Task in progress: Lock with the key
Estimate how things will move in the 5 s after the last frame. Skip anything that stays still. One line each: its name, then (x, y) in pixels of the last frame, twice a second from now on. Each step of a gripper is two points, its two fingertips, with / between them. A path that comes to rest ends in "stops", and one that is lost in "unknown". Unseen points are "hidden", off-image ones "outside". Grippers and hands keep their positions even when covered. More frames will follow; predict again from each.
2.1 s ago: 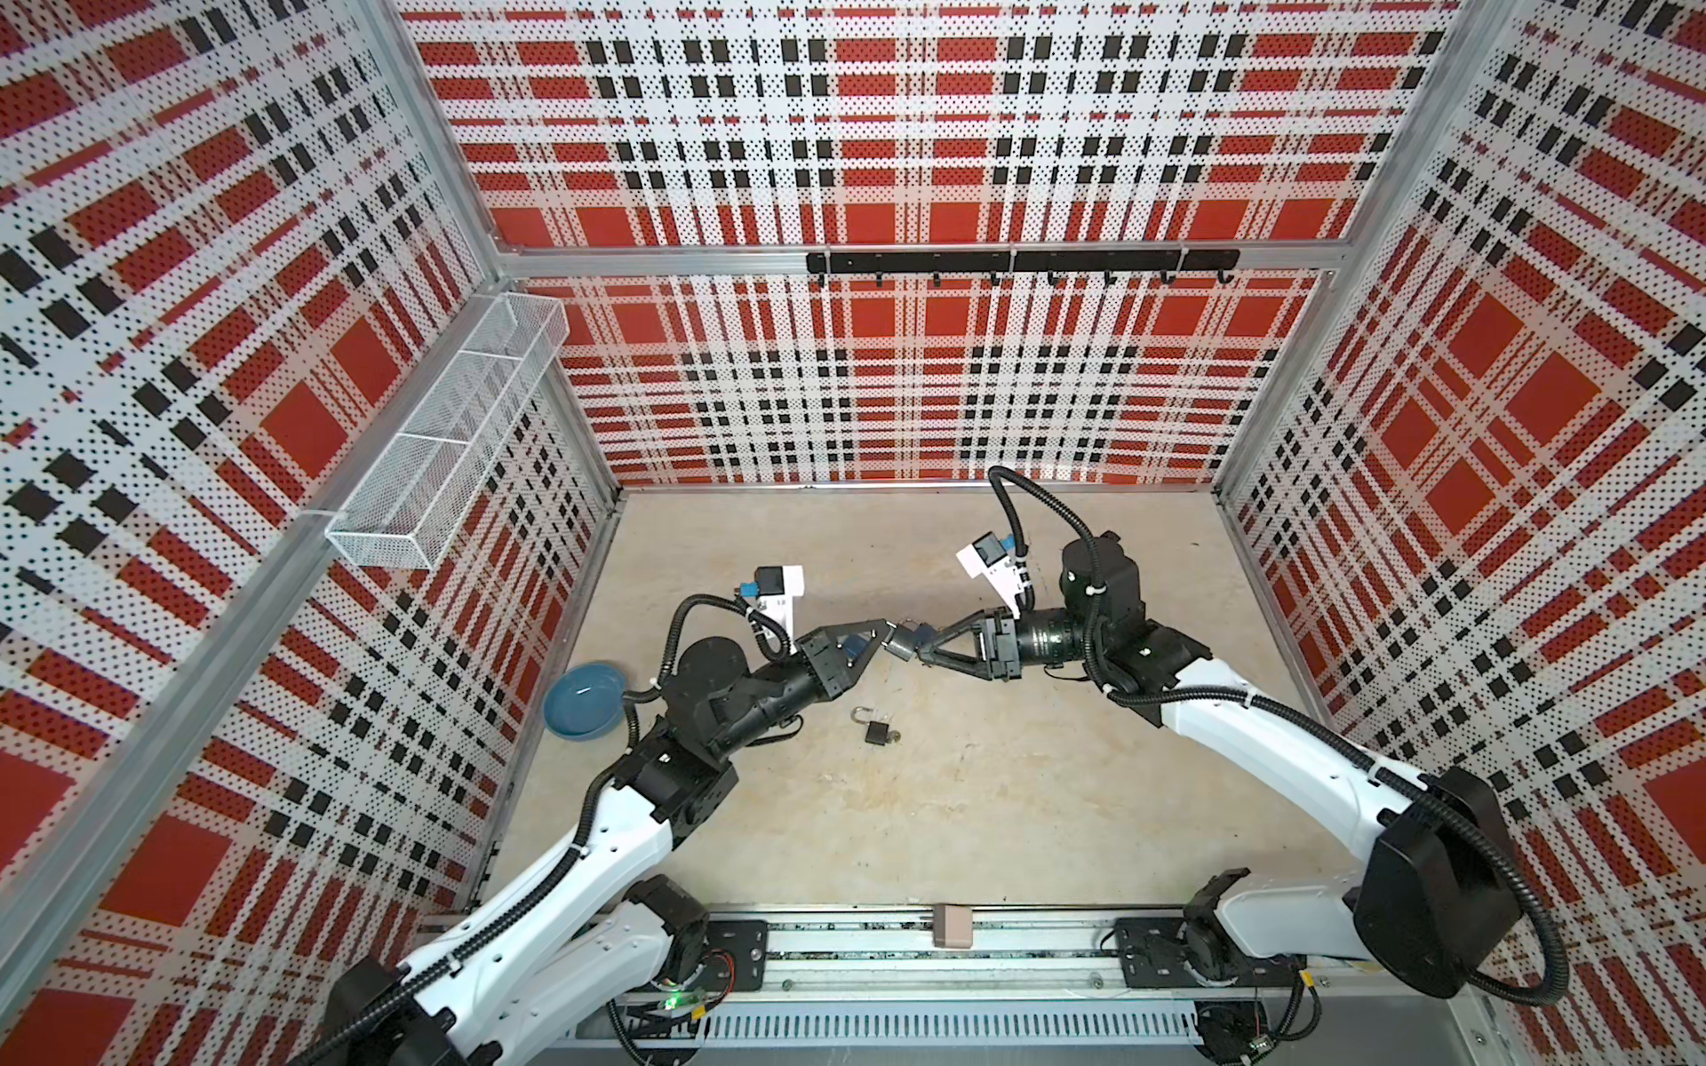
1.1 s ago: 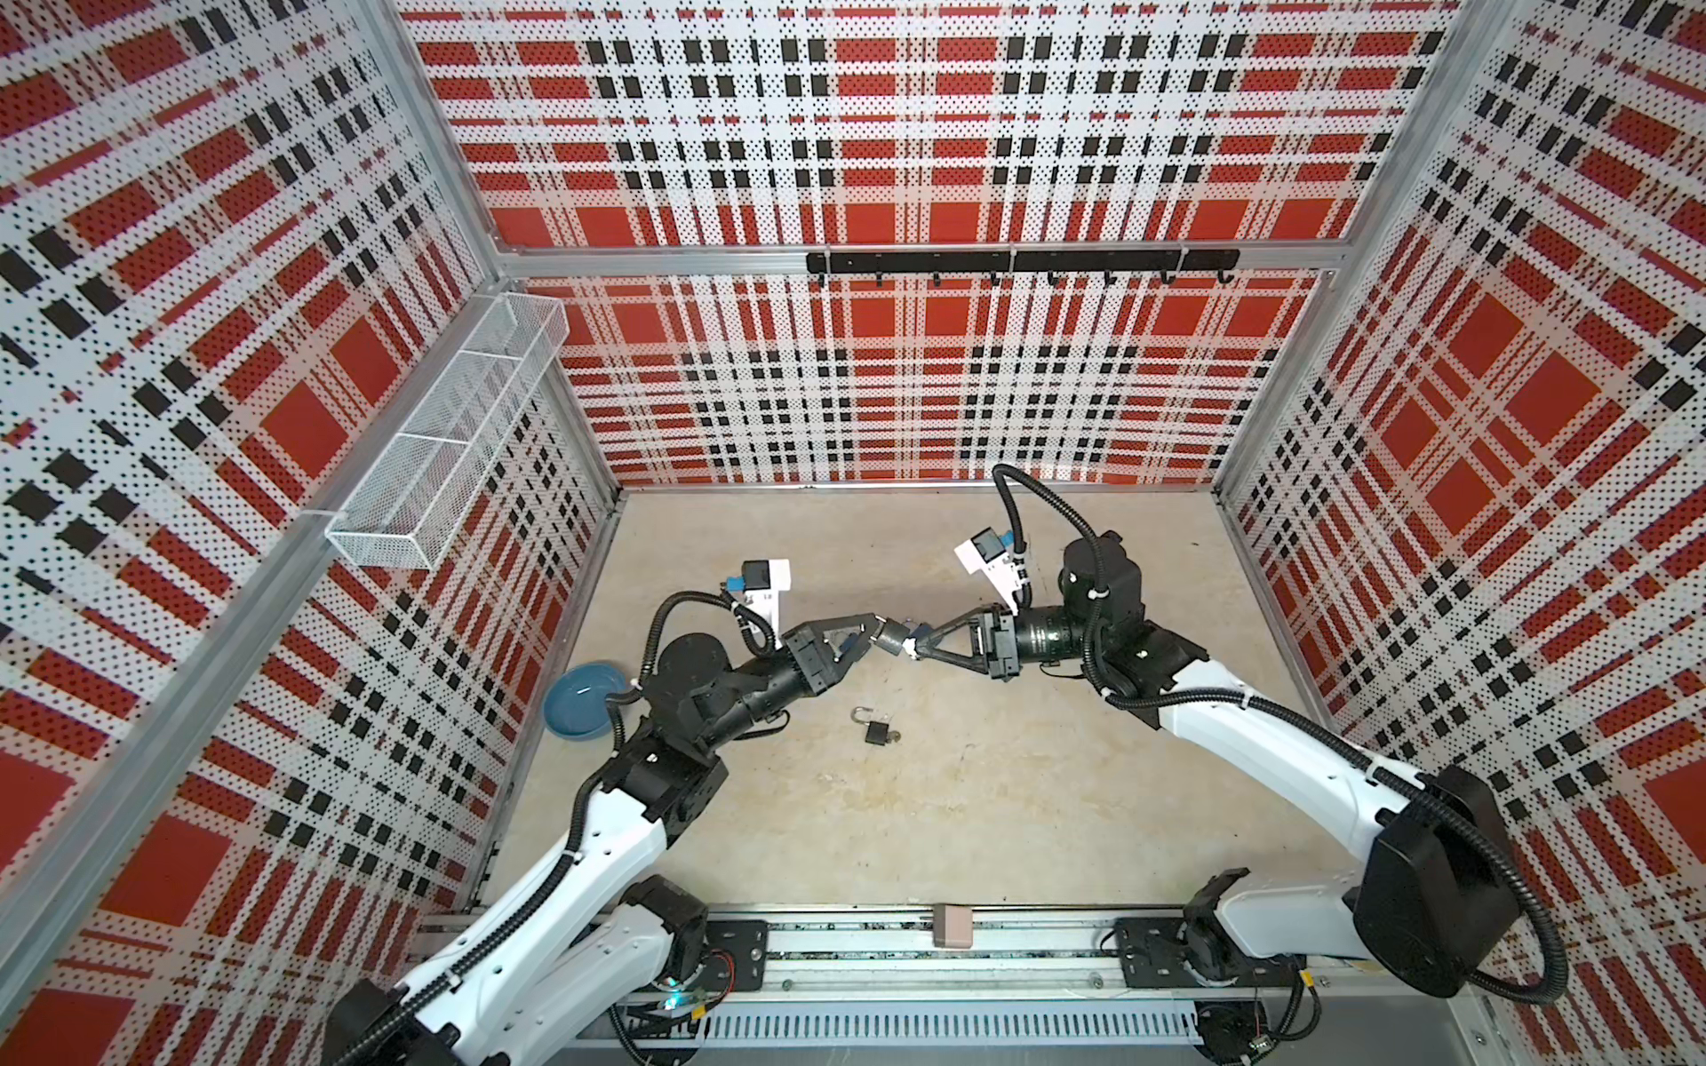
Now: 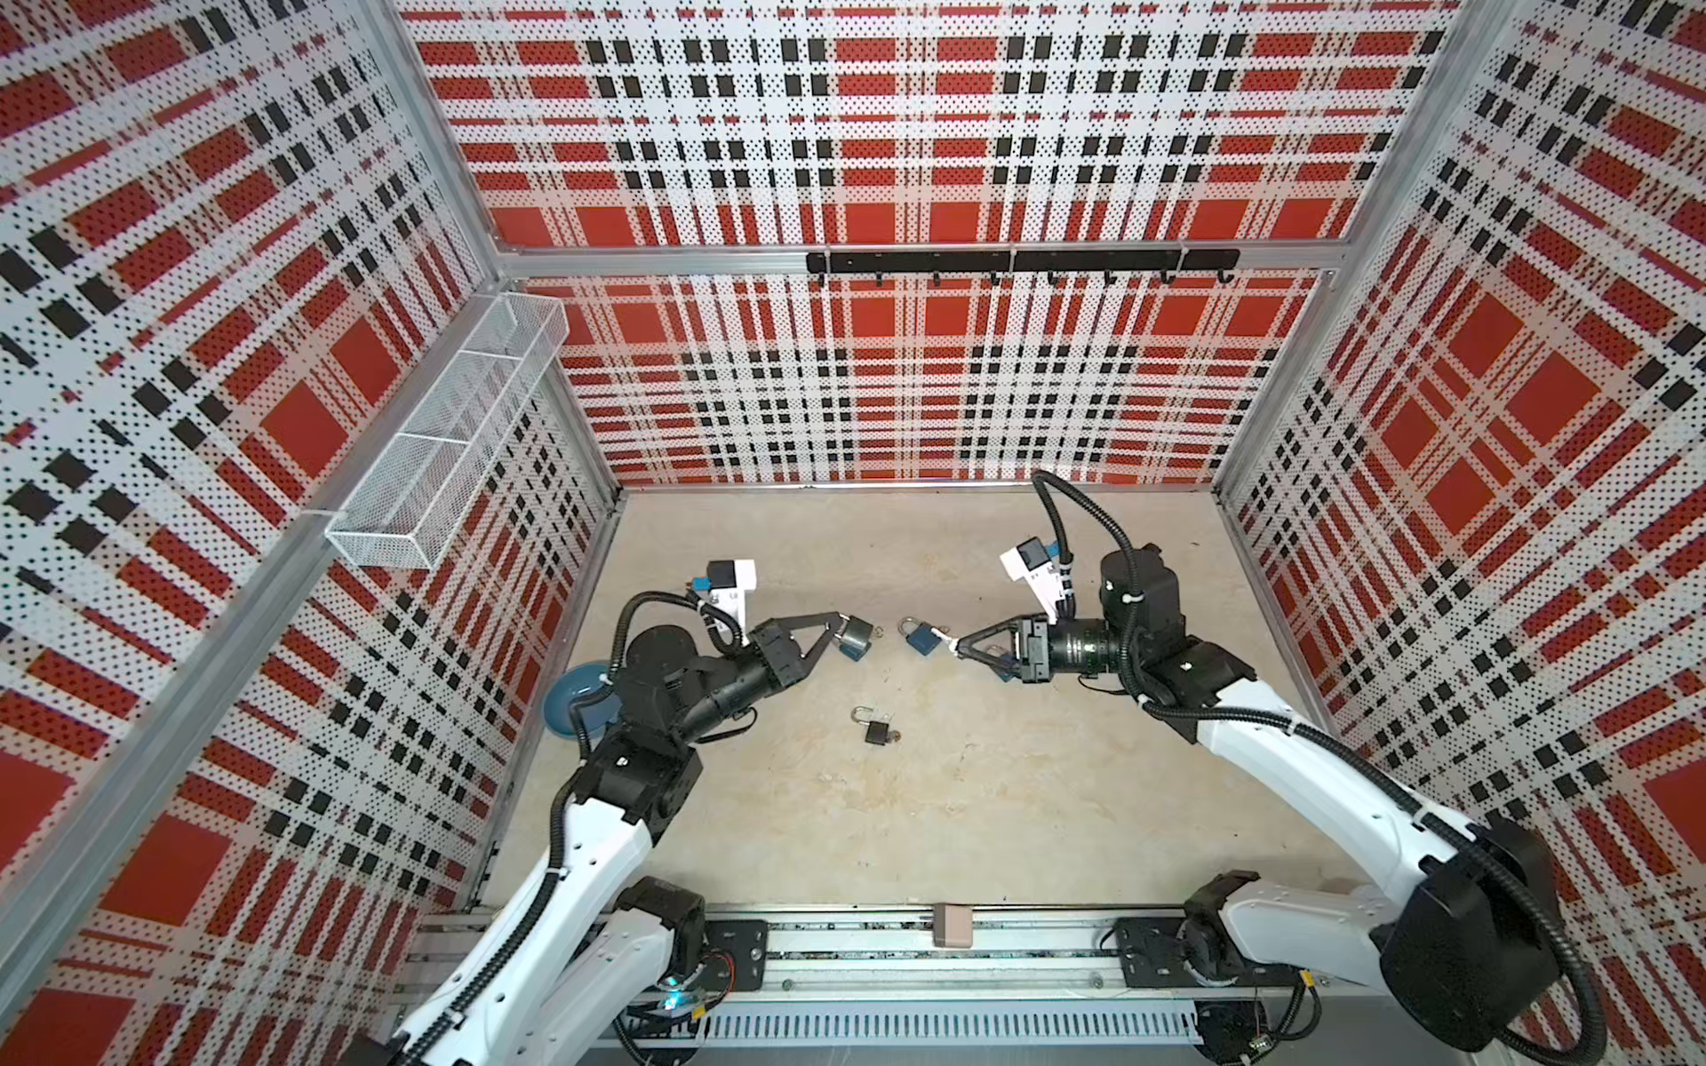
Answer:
black padlock: (853, 637) (896, 693) (943, 727) (986, 750) hidden hidden (1005, 744) stops
small metal key: (952, 642) (1008, 632) (1048, 647) (1068, 677) (1072, 698) (1071, 705) (1069, 712) (1056, 724) (1042, 736) (1036, 742) (1032, 746)
robot's left gripper: (841, 623)/(842, 622) (887, 679)/(888, 679) (943, 722)/(944, 722) (989, 737)/(992, 737) (1007, 740)/(1009, 741) (1006, 736)/(1011, 738) (988, 725)/(1010, 730) (944, 694)/(967, 698) (901, 689)/(924, 691) (888, 689)/(912, 691) (883, 691)/(906, 693)
robot's right gripper: (963, 647)/(963, 647) (1016, 636)/(1016, 636) (1067, 648)/(1067, 648) (1080, 692)/(1080, 692) (1081, 709)/(1081, 709) (1079, 715)/(1079, 715) (1079, 724)/(1079, 724) (1066, 741)/(1066, 741) (1049, 753)/(1049, 753) (1035, 748)/(1035, 748) (1020, 752)/(1026, 754)

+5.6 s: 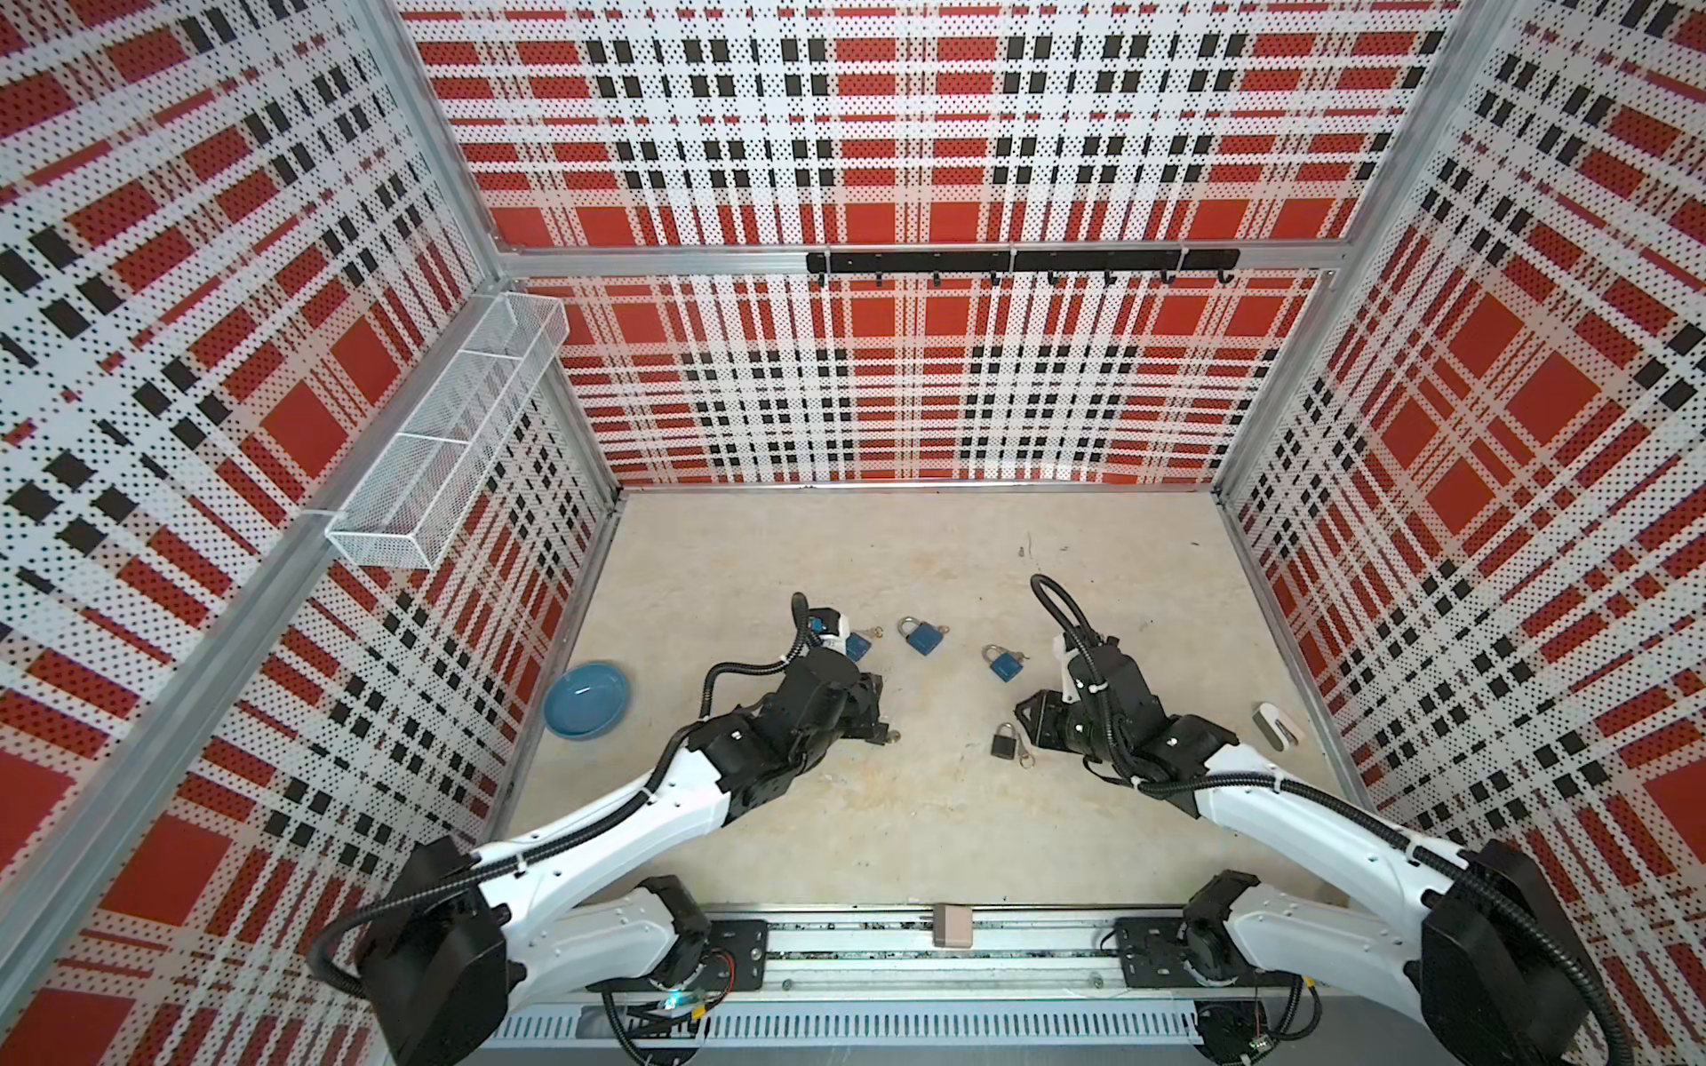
robot's left gripper: (851, 681)/(876, 681) (767, 714)/(798, 706) (740, 734)/(770, 720) (745, 734)/(775, 721) (746, 733)/(775, 720) (744, 732)/(773, 718) (743, 731)/(772, 717) (746, 731)/(774, 717) (799, 711)/(822, 701) (865, 682)/(883, 676) (890, 682)/(905, 677)
robot's right gripper: (1016, 708)/(1028, 710) (937, 702)/(960, 691) (875, 727)/(896, 710) (866, 747)/(887, 728) (862, 744)/(882, 723) (864, 746)/(881, 726) (867, 743)/(878, 728) (873, 732)/(885, 717) (893, 725)/(907, 710) stops

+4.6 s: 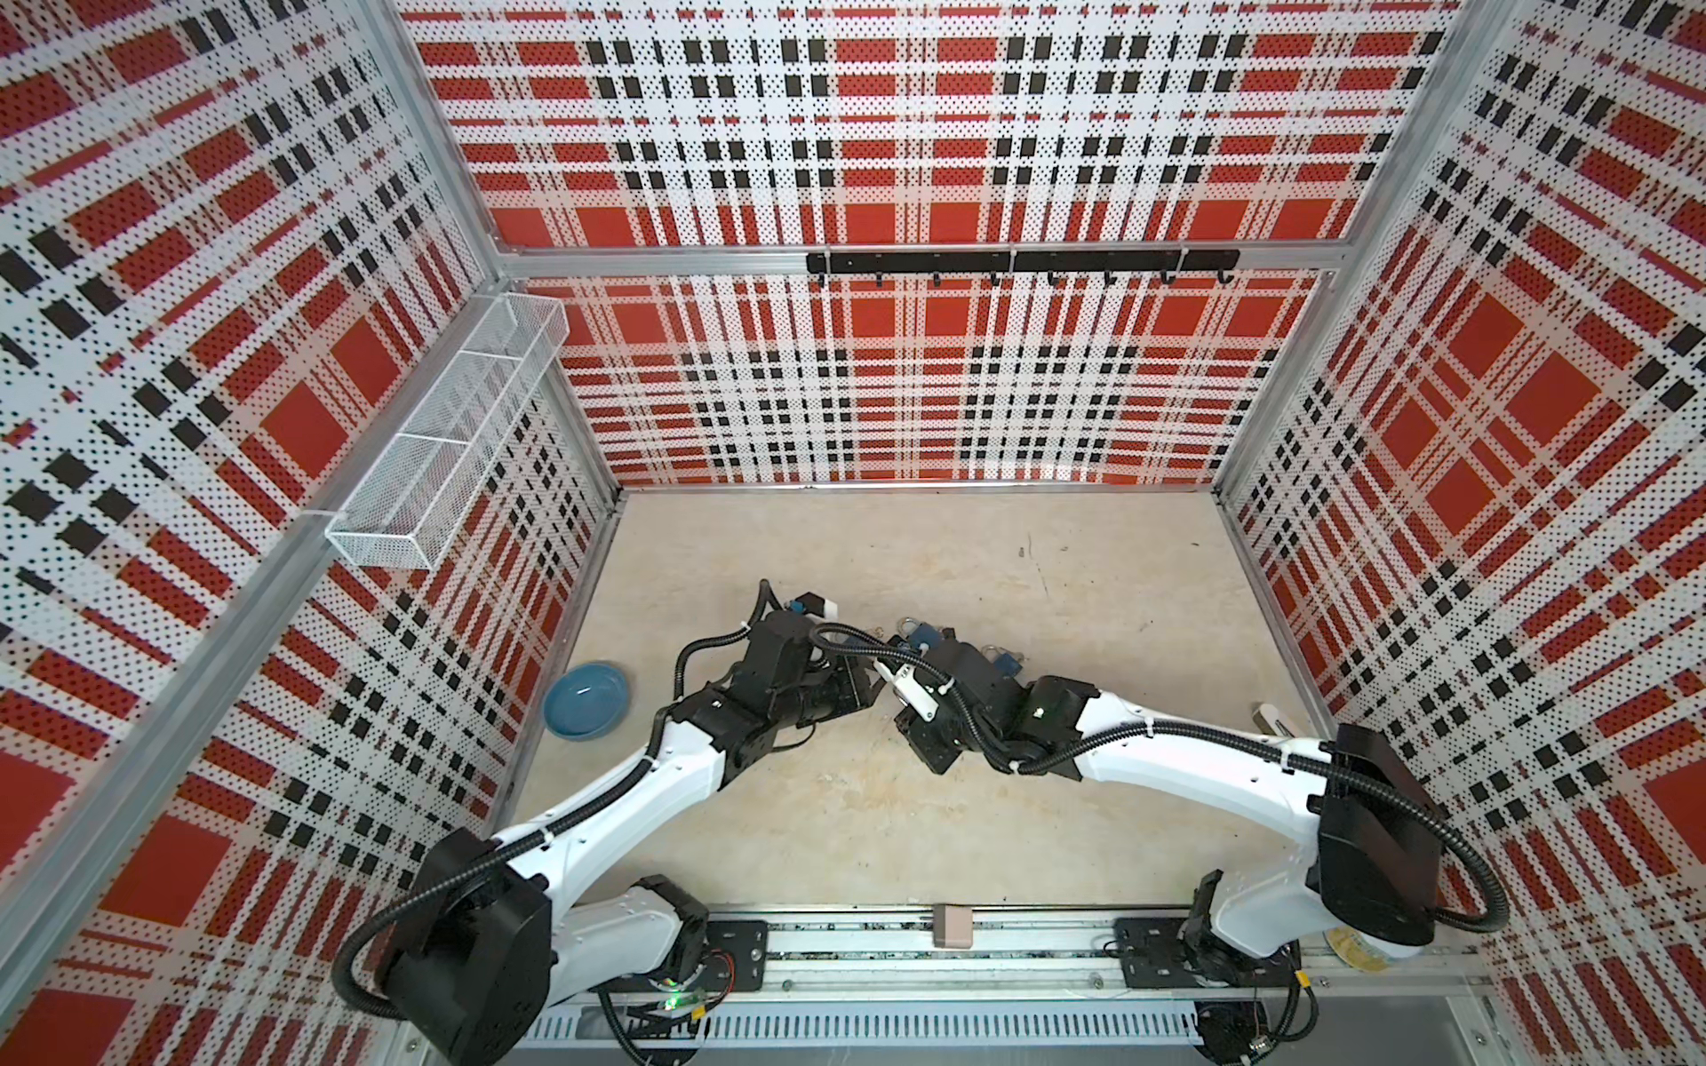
black padlock with key: hidden hidden hidden hidden hidden hidden hidden hidden (897, 634) (920, 610) (931, 604)
robot's left gripper: (872, 680)/(890, 674) (893, 682)/(907, 677) (898, 682)/(910, 678) (903, 681)/(913, 677) (906, 679)/(911, 678) (907, 677)/(916, 673) (907, 676)/(909, 675) (885, 657)/(887, 657) (887, 590)/(888, 589) (909, 573)/(910, 571) (922, 562)/(923, 561)
robot's right gripper: (902, 726)/(916, 711) (902, 726)/(916, 711) (902, 725)/(916, 711) (903, 723)/(917, 709) (905, 722)/(920, 708) (895, 723)/(909, 708) (895, 722)/(909, 707) (890, 707)/(919, 681) (949, 639)/(972, 619) (925, 632)/(942, 607) (927, 620)/(937, 606)

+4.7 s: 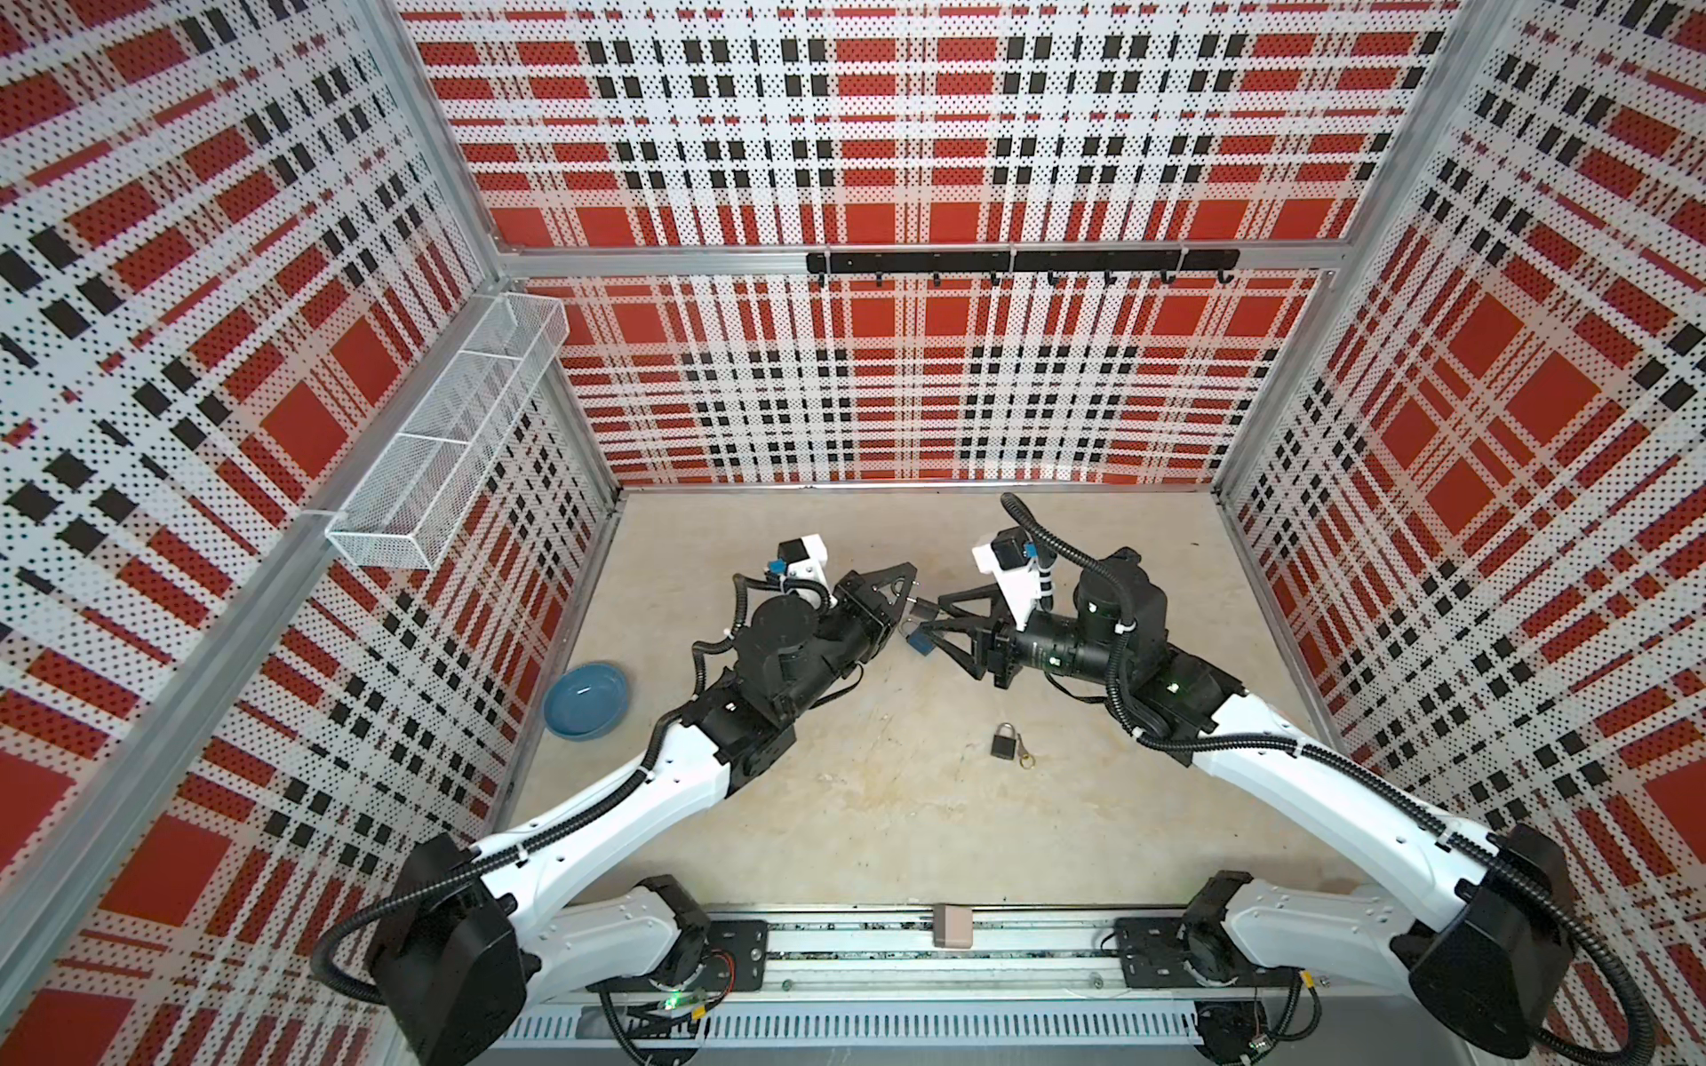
robot's left gripper: (911, 569)/(912, 568) (928, 563)/(929, 561) (929, 562)/(930, 559) (886, 566)/(900, 556) (871, 599)/(891, 601) (900, 602)/(917, 607) (911, 603)/(926, 609) (902, 601)/(916, 606) (900, 607)/(911, 614) stops
robot's right gripper: (923, 627)/(938, 605) (930, 615)/(937, 605) (933, 610)/(936, 606) (950, 620)/(954, 616) (944, 645)/(947, 641) (933, 651)/(935, 648) (928, 641)/(930, 637) stops

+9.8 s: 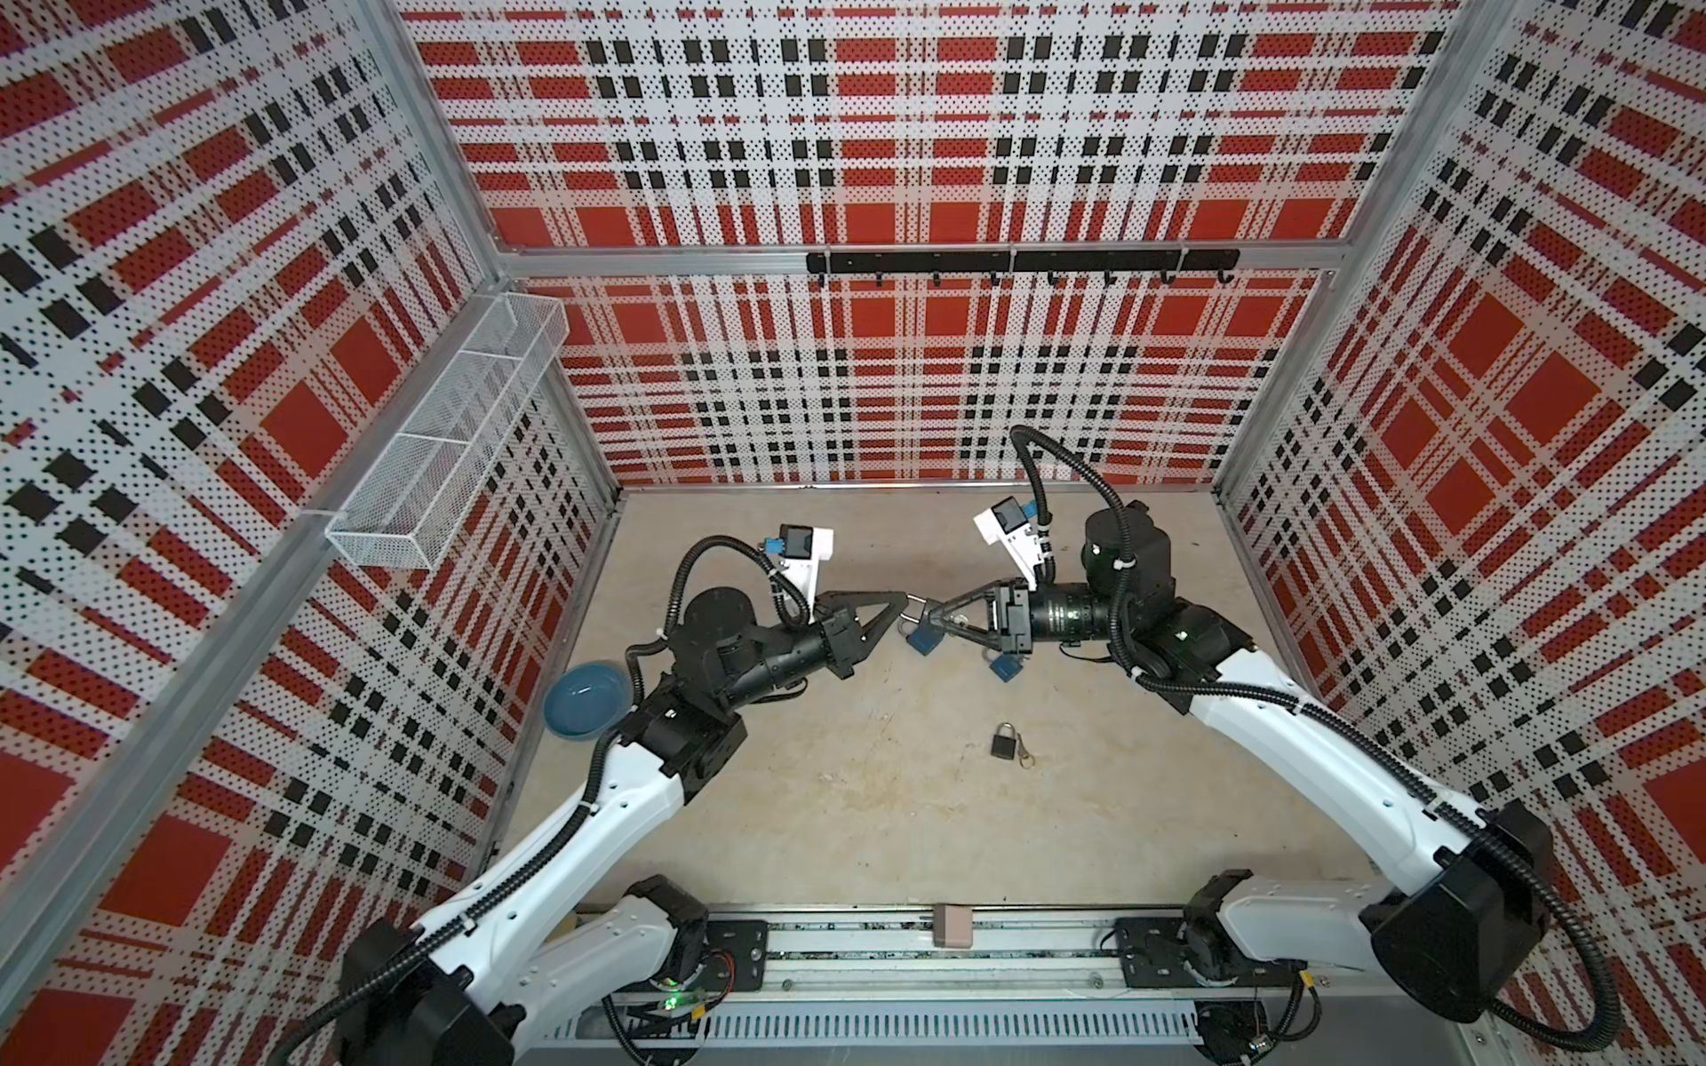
robot's left gripper: (906, 601)/(907, 601) (907, 600)/(908, 600) (913, 610)/(914, 610) (910, 615)/(913, 616) (901, 626)/(905, 626) (894, 617)/(899, 618) (896, 607)/(900, 608) (898, 602)/(898, 602) (890, 593)/(890, 593) (872, 583)/(873, 583) (873, 583)/(873, 583)

